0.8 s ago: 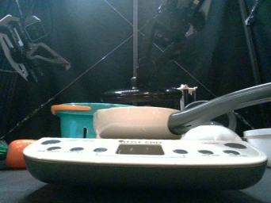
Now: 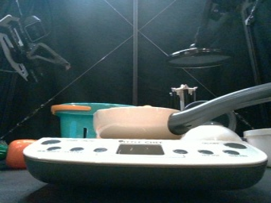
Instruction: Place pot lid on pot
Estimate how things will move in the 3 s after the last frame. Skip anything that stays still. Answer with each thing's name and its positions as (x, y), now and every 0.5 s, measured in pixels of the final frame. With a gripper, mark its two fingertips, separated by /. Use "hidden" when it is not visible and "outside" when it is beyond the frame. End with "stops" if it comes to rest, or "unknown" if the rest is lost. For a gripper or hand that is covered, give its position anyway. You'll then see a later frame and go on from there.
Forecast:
black pot lid: (200, 58) (234, 82) (258, 105) (261, 121) (262, 128) stops
right gripper: (193, 45)/(202, 47) (230, 68)/(239, 70) (260, 91)/(266, 93) outside outside outside outside

